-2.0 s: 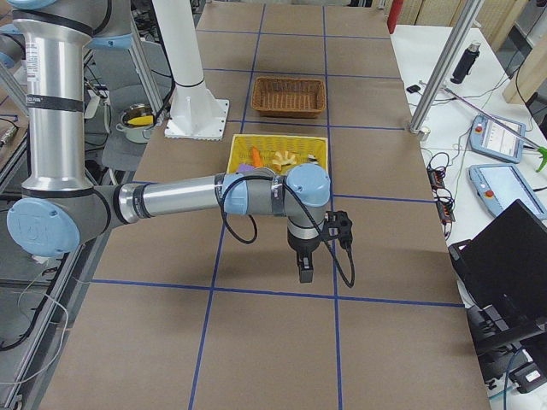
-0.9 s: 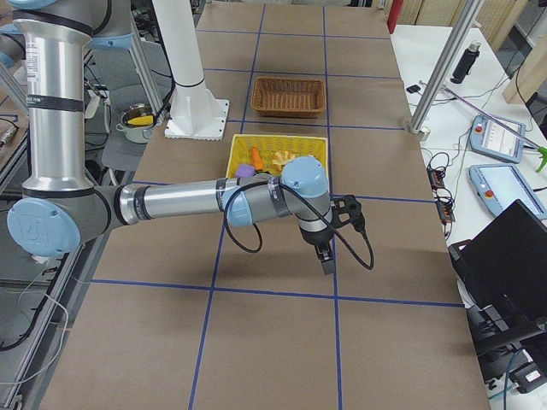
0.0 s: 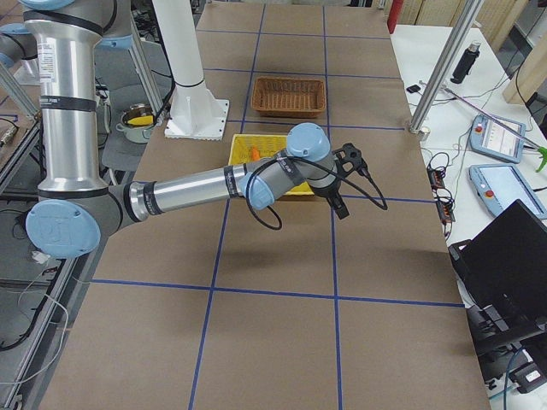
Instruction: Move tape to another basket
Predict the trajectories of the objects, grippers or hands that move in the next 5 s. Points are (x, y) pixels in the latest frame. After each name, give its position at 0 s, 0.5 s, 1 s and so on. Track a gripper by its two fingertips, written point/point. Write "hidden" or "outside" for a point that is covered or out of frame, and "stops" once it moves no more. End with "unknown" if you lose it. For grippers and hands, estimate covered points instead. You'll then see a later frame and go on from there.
yellow tape roll: hidden hidden (311, 180) (311, 180) (315, 174) (320, 167) (325, 160) (330, 137) (334, 115) (328, 92) (322, 71)
robot's left gripper: outside outside outside outside outside outside outside outside outside (336, 10)/(326, 9) (333, 27)/(323, 23)
robot's right gripper: (327, 188)/(342, 212) (321, 172)/(335, 191) (308, 173)/(323, 187) (304, 177)/(319, 189) (301, 179)/(312, 188) (309, 179)/(312, 182) (334, 164)/(337, 167) (345, 141)/(348, 145) (339, 122)/(341, 127) (331, 98)/(333, 102) (323, 77)/(325, 81)

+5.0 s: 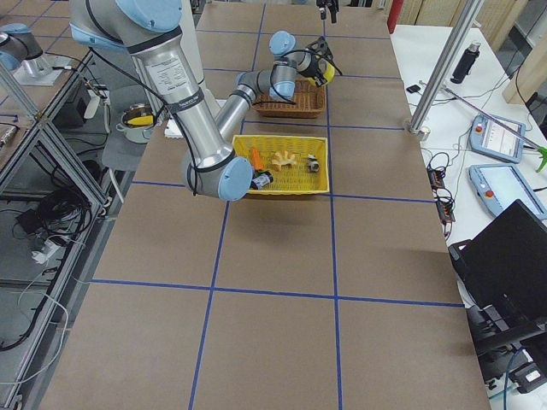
yellow tape roll: (322, 72) (318, 66) (315, 60) (311, 59) (308, 60) (308, 61) (308, 64) (305, 71) (302, 83) (299, 94) (299, 96)
robot's left gripper: (333, 25)/(323, 22) (326, 41)/(317, 37) (319, 46)/(310, 40) (317, 48)/(307, 42) (313, 51)/(306, 46) (313, 52)/(307, 48) (312, 53)/(307, 49) (308, 59)/(306, 55) (302, 78)/(302, 75) (300, 88)/(299, 85) (301, 85)/(299, 80)
robot's right gripper: (324, 78)/(325, 82) (318, 70)/(320, 74) (314, 66)/(316, 70) (313, 64)/(315, 68) (309, 57)/(314, 67) (305, 55)/(313, 73) (323, 79)/(330, 98) (352, 131)/(358, 151) (360, 189)/(369, 212) (357, 215)/(368, 240) (356, 217)/(367, 243)

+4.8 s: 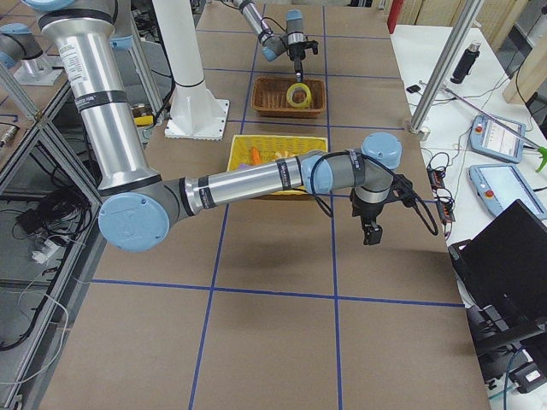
robot's left gripper: (300, 88)/(298, 84) (312, 75)/(308, 70) (338, 46)/(334, 45) (349, 14)/(343, 20) outside outside outside outside outside outside outside
robot's right gripper: (356, 217)/(367, 242) (354, 220)/(364, 246) (348, 229)/(358, 256) (343, 237)/(352, 265) (336, 246)/(344, 274) (328, 255)/(335, 284) (328, 258)/(336, 287) (328, 259)/(336, 289) (328, 260)/(335, 290) stops

